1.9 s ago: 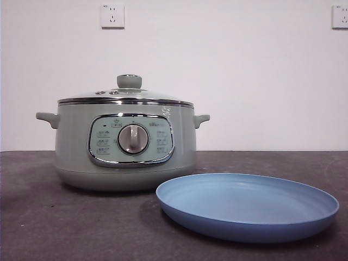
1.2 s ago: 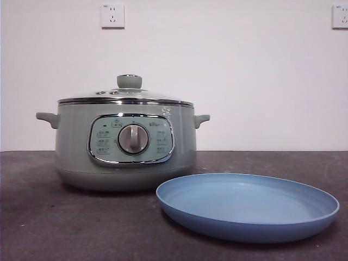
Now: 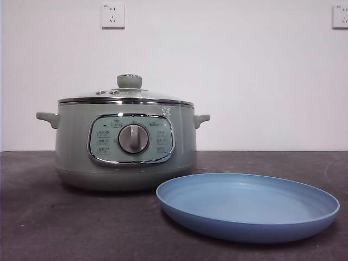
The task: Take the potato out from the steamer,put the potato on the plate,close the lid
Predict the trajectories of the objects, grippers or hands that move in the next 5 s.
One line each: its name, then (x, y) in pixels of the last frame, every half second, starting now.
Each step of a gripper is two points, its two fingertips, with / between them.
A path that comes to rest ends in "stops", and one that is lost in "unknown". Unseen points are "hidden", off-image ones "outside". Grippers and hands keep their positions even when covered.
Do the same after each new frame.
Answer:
glass steamer lid: (126, 93) (126, 93) (126, 93) (126, 93) (126, 93) (116, 75) (84, 32) hidden hidden hidden hidden
left gripper: outside (30, 8)/(53, 0) (93, 39)/(123, 14) (109, 70)/(141, 56) (120, 88)/(148, 83) (111, 66)/(131, 63) (78, 17)/(101, 14) outside outside outside outside
right gripper: outside outside outside outside outside outside (258, 0)/(280, 17) (149, 0)/(184, 39) (114, 74)/(160, 89) (106, 121)/(155, 127) (117, 134)/(143, 136)

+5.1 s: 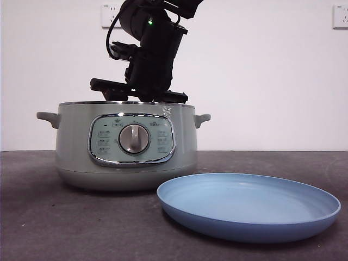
glass steamer lid: hidden hidden hidden hidden hidden hidden hidden (80, 8) (111, 48) (125, 80) (127, 91)
orange-brown potato: hidden hidden (199, 11) (242, 52) (255, 130) (249, 183) (249, 191) stops
left gripper: outside outside outside outside outside outside outside outside (102, 33)/(126, 30) (119, 71)/(139, 67) (122, 84)/(142, 82)
right gripper: (120, 135)/(140, 137) (132, 96)/(153, 98) (186, 7)/(211, 7) (225, 44)/(264, 39) (236, 123)/(279, 118) (230, 180)/(272, 174) (227, 187)/(274, 183) (218, 130)/(275, 139) (237, 52)/(295, 72) outside outside

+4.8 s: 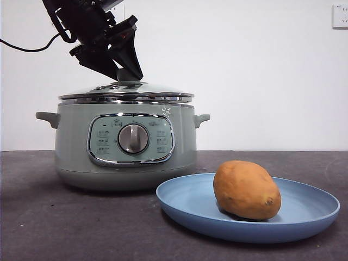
left gripper: (121, 82)/(141, 79) (122, 87)/(142, 85) (87, 42)/(111, 37) (59, 7)/(87, 0) outside outside outside outside outside outside outside

